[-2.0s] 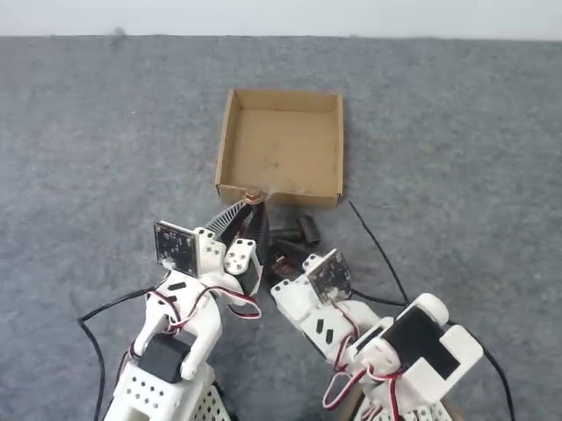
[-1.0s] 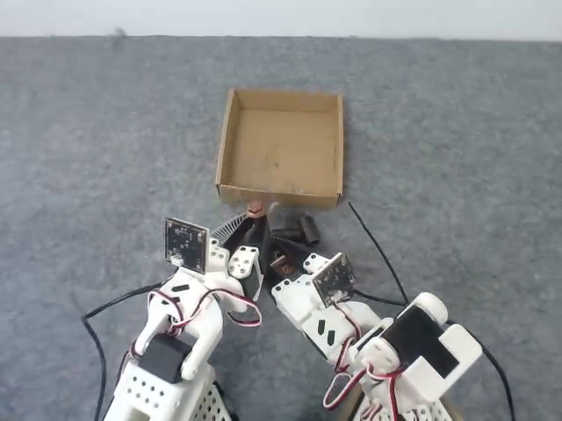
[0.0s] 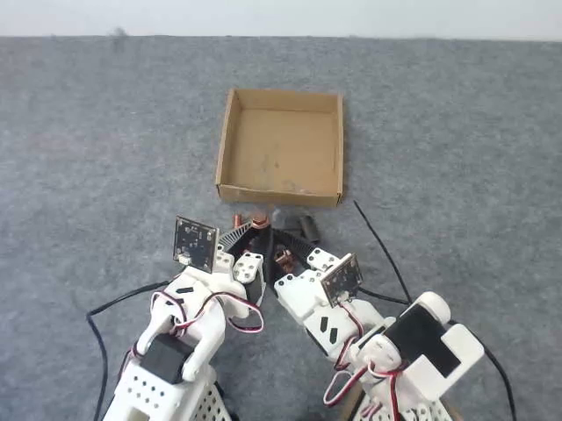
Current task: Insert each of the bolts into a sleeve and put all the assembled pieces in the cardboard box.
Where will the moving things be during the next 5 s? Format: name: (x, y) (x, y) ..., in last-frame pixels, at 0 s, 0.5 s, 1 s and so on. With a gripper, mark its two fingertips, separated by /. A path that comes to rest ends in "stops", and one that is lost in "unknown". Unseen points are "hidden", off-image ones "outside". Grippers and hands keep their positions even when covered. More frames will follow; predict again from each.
copper bolt: (261, 229) (270, 233) (274, 235) (280, 231) (289, 226) (297, 224) (298, 219) (301, 206) (303, 191) (310, 166) (321, 140)
black sleeve: (263, 234) (270, 236) (274, 237) (280, 233) (289, 228) (297, 225) (298, 220) (301, 207) (303, 193) (310, 166) (321, 139)
left gripper: (252, 223)/(269, 226) (258, 223)/(286, 231) (241, 212)/(273, 215) (217, 219)/(251, 216) (193, 229)/(217, 226) (179, 238)/(187, 238) stops
right gripper: (259, 239)/(273, 230) (265, 240)/(281, 231) (267, 239)/(284, 229) (272, 234)/(292, 224) (281, 227)/(302, 218) (288, 224)/(309, 216) (289, 218)/(310, 210) (291, 206)/(311, 197) (293, 195)/(313, 186) (301, 171)/(320, 163) (314, 151)/(333, 147)

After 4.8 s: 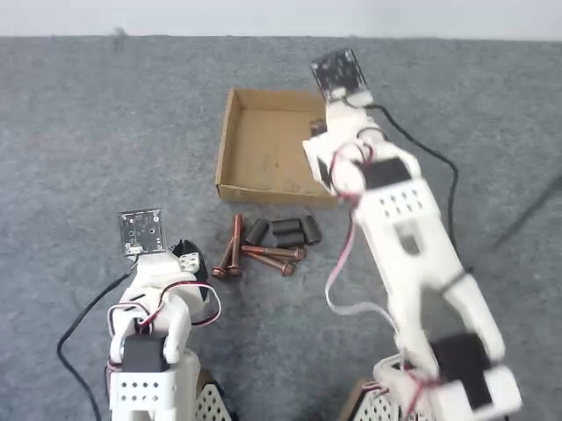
copper bolt: (321, 140) hidden hidden hidden hidden hidden hidden hidden hidden (328, 167) (328, 167)
black sleeve: (321, 139) hidden hidden hidden hidden hidden hidden hidden hidden (328, 160) (328, 160)
right gripper: (312, 145)/(330, 139) (317, 161)/(336, 158) (319, 164)/(340, 160) (321, 167)/(343, 163) (321, 174)/(344, 169) (312, 195)/(337, 189) (304, 217)/(329, 210) (299, 230)/(323, 222) (298, 232)/(319, 223) (302, 236)/(321, 226) (333, 249)/(351, 241)

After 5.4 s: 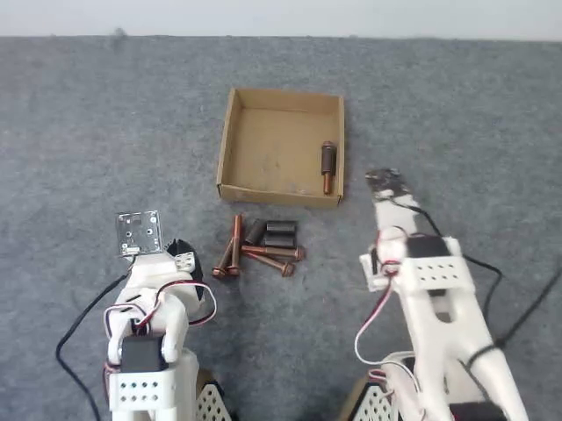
copper bolt: (236, 246) (236, 246) (236, 246) (236, 246) (236, 246) (236, 246) (236, 246) (234, 245) (226, 238) (187, 232) (157, 247)
copper bolt: (227, 253) (227, 253) (227, 253) (227, 253) hidden hidden (226, 253) (226, 251) (220, 245) (182, 237) (154, 253)
left gripper: (174, 240)/(181, 240) (174, 240)/(181, 240) (164, 237)/(175, 234) (159, 232)/(182, 229) (199, 240)/(225, 240) (214, 238)/(241, 239) (220, 233)/(246, 235) (223, 231)/(243, 232) (214, 227)/(229, 225) (170, 229)/(184, 221) (140, 245)/(157, 237)
right gripper: (379, 261)/(398, 257) (412, 276)/(430, 274) (418, 274)/(436, 271) stops

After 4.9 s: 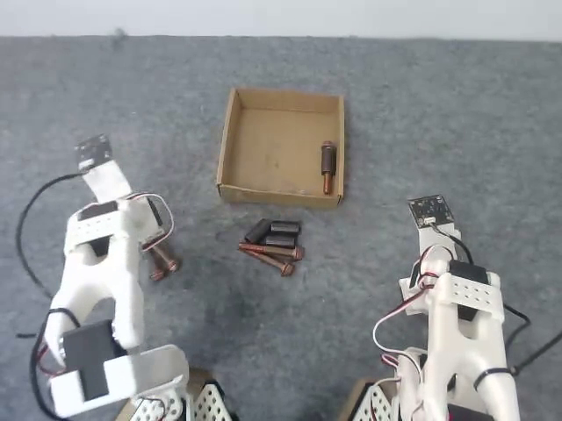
copper bolt: (154, 253) hidden hidden hidden (119, 251) (116, 247) (112, 239) (110, 235) stops
left gripper: (142, 246)/(157, 237) (132, 242)/(158, 238) (125, 246)/(159, 245) (118, 260)/(151, 261) (105, 276)/(135, 279) (93, 276)/(120, 276) (81, 266)/(105, 259) (73, 259)/(96, 249) (71, 258)/(93, 249) (70, 257)/(91, 248) (70, 254)/(92, 245)

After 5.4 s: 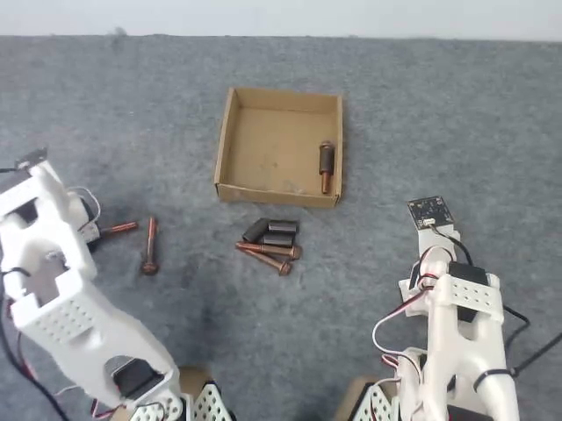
copper bolt: (110, 232) (104, 231) (98, 230) (94, 229) (93, 227) (97, 229) (113, 241) (127, 247) (130, 250) stops
left gripper: (70, 252)/(92, 243) (73, 244)/(98, 232) (75, 236)/(104, 221) (76, 230)/(102, 214) (76, 224)/(93, 213) (83, 225)/(97, 216) (99, 234)/(113, 225) (114, 238)/(128, 230) (118, 240)/(133, 233) stops
right gripper: (419, 274)/(437, 271) (419, 274)/(437, 271) (419, 274)/(437, 271) (419, 274)/(437, 271) (419, 274)/(437, 271) (419, 274)/(437, 271) (419, 274)/(437, 271) (420, 267)/(438, 264) (406, 246)/(424, 242) (367, 222)/(385, 216) (330, 184)/(350, 179)

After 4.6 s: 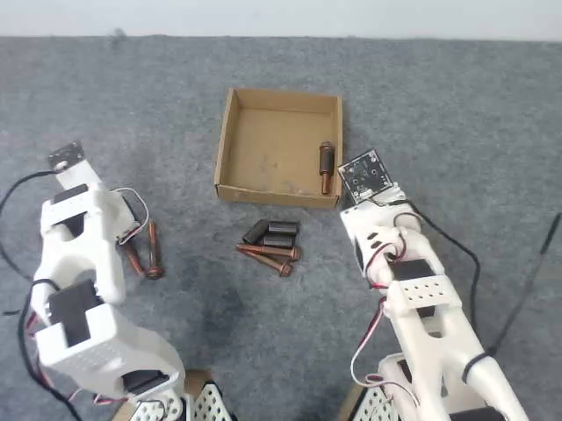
black sleeve: hidden (318, 158) (309, 175) (294, 204) (289, 214) (287, 219) (286, 219) (272, 229) (266, 232) stops
copper bolt: (130, 252) (130, 252) (130, 252) (130, 252) (140, 229) (159, 202) (209, 184) (228, 159) (246, 171) (253, 192) (256, 204)
left gripper: (118, 240)/(133, 233) (118, 240)/(133, 233) (118, 240)/(133, 233) (118, 240)/(133, 233) (127, 217)/(143, 210) (147, 189)/(163, 184) (198, 167)/(215, 166) (214, 142)/(232, 140) (230, 154)/(248, 153) (235, 176)/(254, 172) (237, 188)/(257, 185)
right gripper: (359, 217)/(378, 210) (322, 175)/(342, 171) (299, 176)/(319, 171) (284, 204)/(303, 197) (279, 214)/(299, 207) (277, 218)/(297, 211) (277, 219)/(296, 211) (263, 232)/(281, 223) (259, 235)/(276, 226) stops

